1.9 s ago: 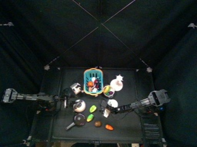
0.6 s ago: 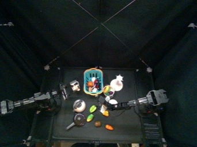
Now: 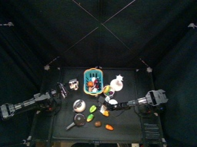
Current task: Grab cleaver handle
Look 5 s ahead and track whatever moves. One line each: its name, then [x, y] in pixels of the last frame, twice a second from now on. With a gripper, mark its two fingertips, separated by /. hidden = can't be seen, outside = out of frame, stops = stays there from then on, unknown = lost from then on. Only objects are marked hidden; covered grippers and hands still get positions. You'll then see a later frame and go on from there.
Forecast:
robot's right gripper: [95, 106]/[98, 100] [95, 106]/[98, 100] [95, 106]/[98, 100] [95, 106]/[98, 100] [95, 107]/[98, 100] [95, 106]/[98, 100] [95, 106]/[98, 100] [94, 106]/[97, 100] [86, 101]/[89, 94] [81, 94]/[85, 88] [76, 93]/[79, 88]

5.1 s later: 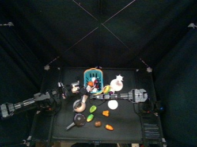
robot's right gripper: [76, 93]/[77, 89] [74, 90]/[74, 89] [76, 88]/[76, 88] [74, 89]/[74, 89] [74, 88]/[75, 88] [74, 88]/[74, 88] [73, 89]/[73, 88] [72, 88]/[72, 88] stops

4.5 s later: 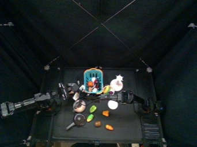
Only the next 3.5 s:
robot's right gripper: [71, 89]/[72, 89] [71, 90]/[72, 89] [71, 90]/[72, 90] [72, 92]/[73, 91] [74, 92]/[74, 92] [81, 91]/[81, 91] [84, 91]/[84, 91] [85, 94]/[86, 93]

